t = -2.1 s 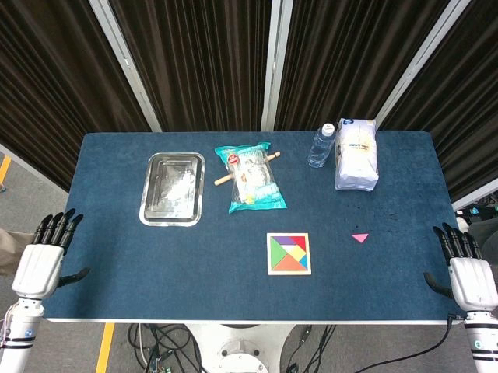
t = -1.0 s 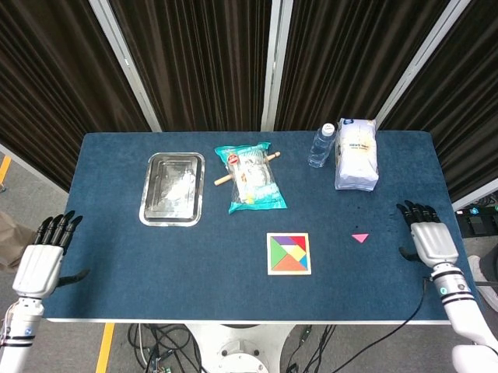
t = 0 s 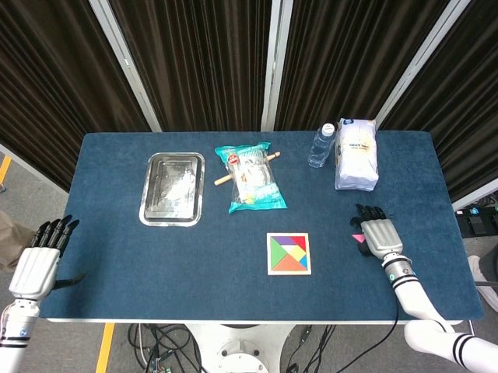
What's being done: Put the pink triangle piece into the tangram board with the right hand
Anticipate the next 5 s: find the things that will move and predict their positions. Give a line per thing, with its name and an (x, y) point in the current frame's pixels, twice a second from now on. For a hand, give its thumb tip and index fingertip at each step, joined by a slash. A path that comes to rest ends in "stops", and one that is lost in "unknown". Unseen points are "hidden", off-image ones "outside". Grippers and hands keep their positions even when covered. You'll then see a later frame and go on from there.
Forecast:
pink triangle piece: (360, 237) (360, 237) (360, 237) (360, 237) (358, 237) (341, 239) (315, 244) (303, 247) (298, 247) (293, 247) (290, 247)
left robot hand: (84, 275)/(79, 221) (86, 275)/(80, 221) (87, 275)/(82, 221) (87, 275)/(82, 221) (86, 275)/(81, 221) (83, 275)/(76, 221) (78, 275)/(70, 219) (76, 274)/(68, 219) (75, 275)/(66, 220) (74, 276)/(64, 221) (72, 276)/(62, 221)
right robot hand: (360, 245)/(352, 223) (359, 244)/(353, 227) (360, 243)/(356, 230) (362, 243)/(358, 232) (360, 242)/(357, 231) (344, 245)/(340, 233) (318, 250)/(313, 238) (305, 253)/(302, 240) (299, 253)/(297, 240) (295, 253)/(293, 241) (293, 254)/(290, 242)

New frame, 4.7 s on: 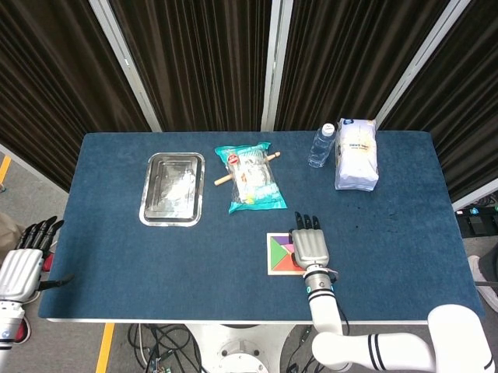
right robot hand: (293, 254)/(291, 242) (292, 254)/(290, 242) (291, 254)/(289, 242) (289, 254)/(288, 242) (289, 254)/(288, 241) (290, 254)/(286, 228) (292, 252)/(287, 211) (291, 255)/(285, 215) (290, 256)/(284, 217) (288, 253)/(283, 215) (287, 251)/(282, 213)

